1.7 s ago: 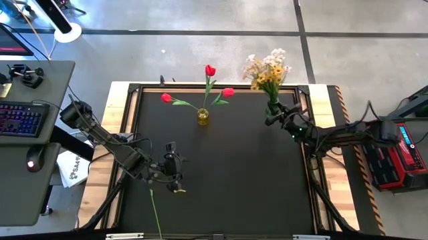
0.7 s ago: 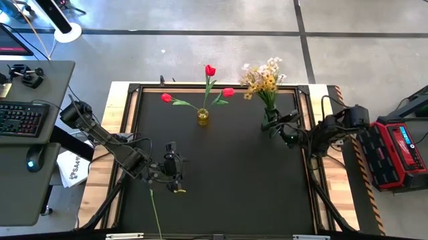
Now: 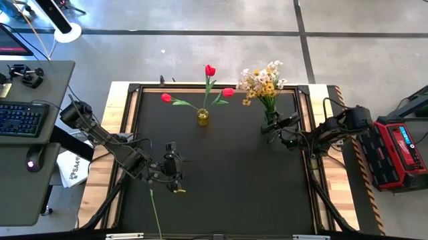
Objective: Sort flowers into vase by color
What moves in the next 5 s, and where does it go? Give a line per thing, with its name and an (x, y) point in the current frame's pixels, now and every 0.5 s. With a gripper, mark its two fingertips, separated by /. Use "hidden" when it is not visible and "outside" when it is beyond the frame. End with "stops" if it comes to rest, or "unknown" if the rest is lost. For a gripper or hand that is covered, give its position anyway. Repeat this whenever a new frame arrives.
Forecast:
yellow and white bouquet: (263, 85) (266, 87) (271, 91) (278, 100) (281, 85) (276, 86) (276, 91) (267, 87) (276, 84) (277, 88) (278, 91)

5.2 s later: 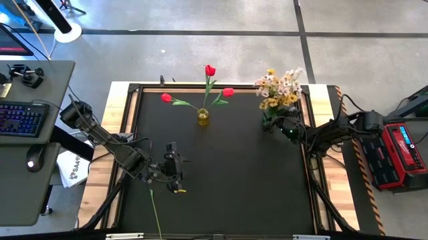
yellow and white bouquet: (278, 91) (277, 92) (274, 91) (270, 90) (264, 90) (263, 89) (266, 85) (269, 82) (269, 80) (262, 78) (272, 81)
green glass vase: (270, 121) (268, 121) (265, 120) (263, 119) (262, 118) (262, 117) (263, 115) stops
right gripper: (274, 112)/(266, 118) (273, 112)/(265, 118) (270, 111)/(262, 117) (267, 110)/(259, 116) (266, 109)/(258, 115) (266, 107)/(258, 113) (266, 105)/(258, 111) (267, 103)/(258, 109) (267, 102)/(257, 107) (268, 100)/(258, 105) (272, 105)/(261, 109)

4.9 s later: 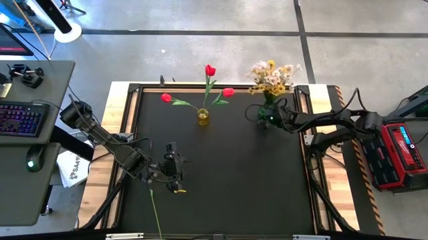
red tulip with long stem: (153, 199) (153, 199) (153, 199) (153, 199) (153, 199) (153, 199) (153, 199) (155, 196) (158, 192) stops
left gripper: (191, 161)/(184, 176) (191, 161)/(184, 176) (192, 161)/(184, 176) (192, 161)/(184, 176) (177, 168)/(170, 183) (162, 174)/(154, 189) (155, 177)/(147, 189) (156, 177)/(150, 183) (160, 174)/(155, 178) stops
right gripper: (272, 104)/(261, 108) (271, 109)/(259, 114) (270, 115)/(257, 121) (270, 120)/(255, 127) (251, 132)/(241, 143) (240, 141)/(232, 153) (229, 147)/(222, 161) (221, 150)/(216, 164) stops

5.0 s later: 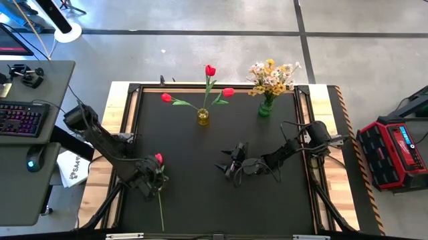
red tulip with long stem: (160, 189) (159, 188) (188, 156) (201, 117) (199, 89) (203, 92) (204, 94) (206, 103) (203, 105) (205, 109) (206, 110)
left gripper: (163, 174)/(158, 177) (163, 174)/(159, 177) (191, 151)/(190, 153) (202, 111)/(202, 114) (202, 80)/(203, 83) (205, 84)/(205, 87) (206, 87)/(207, 89) (204, 91)/(207, 100) (195, 97)/(199, 107) (189, 125)/(189, 136) (176, 130)/(175, 139)
right gripper: (221, 151)/(214, 164) (221, 151)/(215, 165) (237, 147)/(230, 163) (242, 149)/(234, 165) (240, 150)/(232, 165) (240, 151)/(231, 165) (240, 151)/(231, 166) (240, 151)/(231, 167) (239, 152)/(231, 167) (254, 143)/(254, 156) (265, 138)/(267, 147)

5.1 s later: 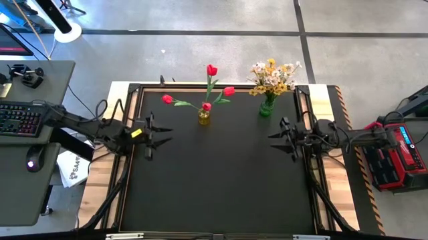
left gripper: (173, 130)/(173, 139) (167, 128)/(167, 135) (168, 127)/(168, 132) (169, 126)/(169, 128) (169, 127)/(169, 129) (169, 130)/(169, 132) (169, 139)/(169, 141) stops
right gripper: (267, 137)/(270, 146) (268, 138)/(271, 147) (271, 141)/(273, 149) (273, 145)/(276, 151) (271, 146)/(273, 151) (270, 147)/(271, 151) (270, 147)/(271, 151) (269, 145)/(270, 149) (269, 138)/(270, 142) (269, 132)/(269, 136) (269, 129)/(268, 133)

